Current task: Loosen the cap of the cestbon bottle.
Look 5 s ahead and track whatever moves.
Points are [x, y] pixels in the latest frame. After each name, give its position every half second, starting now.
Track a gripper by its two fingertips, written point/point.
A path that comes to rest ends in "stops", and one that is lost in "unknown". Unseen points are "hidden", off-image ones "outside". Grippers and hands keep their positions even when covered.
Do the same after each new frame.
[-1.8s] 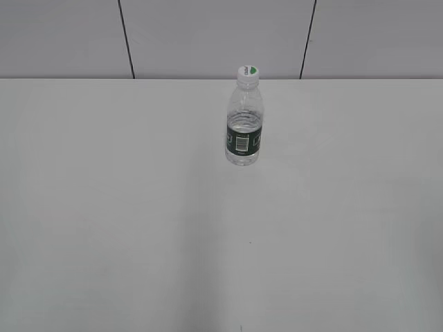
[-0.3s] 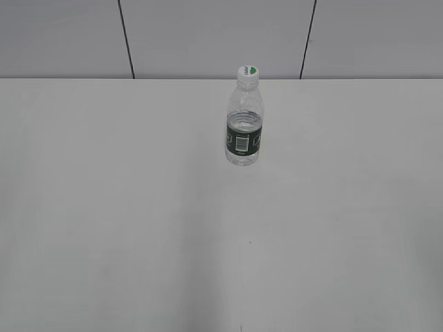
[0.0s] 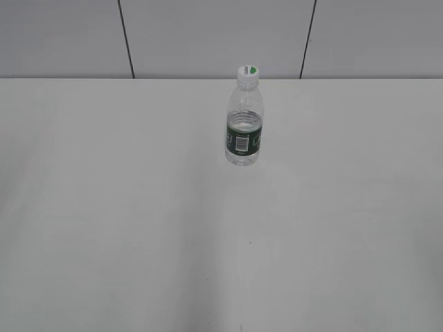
robot's left gripper: outside outside outside/[3, 16] [95, 70]/[109, 76] [124, 99]/[136, 105] [142, 80]/[165, 93] [191, 104]/[203, 123] [217, 110]/[223, 128] [241, 118]/[248, 137] [253, 122]/[260, 139] [259, 125]/[266, 143]

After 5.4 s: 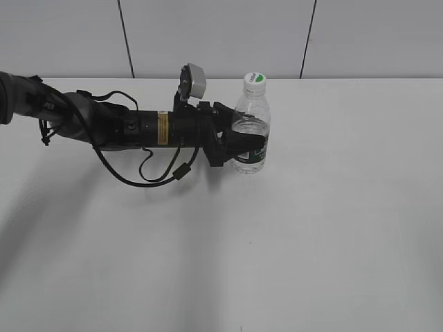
clear plastic bottle with green label: [251, 131] [253, 134] [252, 138] [250, 144] [245, 153] [239, 163] [234, 170] stops
white and green bottle cap: [255, 82] [256, 85] [261, 90] [262, 97] [255, 106] [247, 115] [241, 122] stops
robot's left gripper: [260, 127]/[266, 141] [262, 132]/[266, 145] [264, 129]/[266, 144] [262, 140]/[261, 157] [246, 150]/[247, 167] [241, 163]/[245, 182] [244, 164]/[249, 183] stops
robot's right gripper: outside outside outside outside outside outside outside outside outside [317, 68]/[358, 76] [251, 74]/[289, 81]

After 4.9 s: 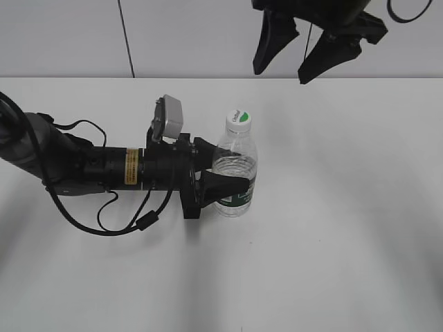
robot's right gripper: [259, 71]/[298, 77] [252, 83]/[292, 94] [228, 102]/[268, 112] [220, 120]/[260, 127] [223, 123]/[255, 128] [226, 123]/[249, 126] [228, 127]/[246, 122] [233, 131]/[240, 117] [238, 133]/[231, 116] [239, 134]/[229, 117] [240, 130]/[230, 113]

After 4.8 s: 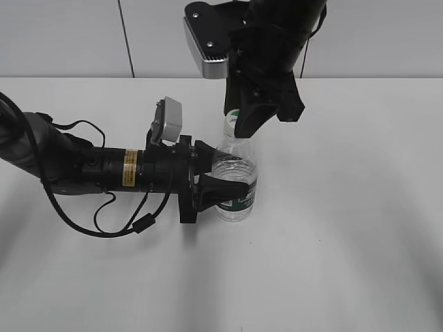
white and green bottle cap: [237, 120] [239, 115] [242, 102] [266, 87] [329, 102] [354, 144] [354, 175] [351, 191] [347, 192] stops
robot's left gripper: [245, 173]/[248, 191] [247, 172]/[249, 190] [246, 177]/[248, 195] [246, 177]/[249, 195] [246, 177]/[249, 195] [246, 177]/[249, 195] [246, 177]/[249, 195] [246, 177]/[249, 195] [246, 177]/[249, 195] [245, 169]/[249, 189] [244, 164]/[251, 188]
robot's right gripper: [240, 132]/[229, 116] [241, 128]/[231, 111] [243, 120]/[234, 103] [260, 98]/[259, 81] [320, 89]/[335, 85] [344, 159]/[361, 159] [344, 188]/[360, 187] [341, 195]/[361, 195] [333, 176]/[365, 175] [332, 156]/[363, 155] [334, 156]/[366, 155]

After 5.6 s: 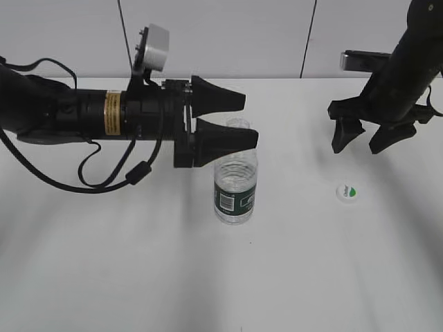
robot's left gripper: [249, 111]/[255, 137] [220, 18]/[239, 42] outside [21, 118]/[66, 119] outside outside outside stops
robot's right gripper: [337, 154]/[369, 152] [344, 116]/[378, 115] [353, 98]/[388, 97] [363, 77]/[400, 77] [431, 122]/outside outside outside stops

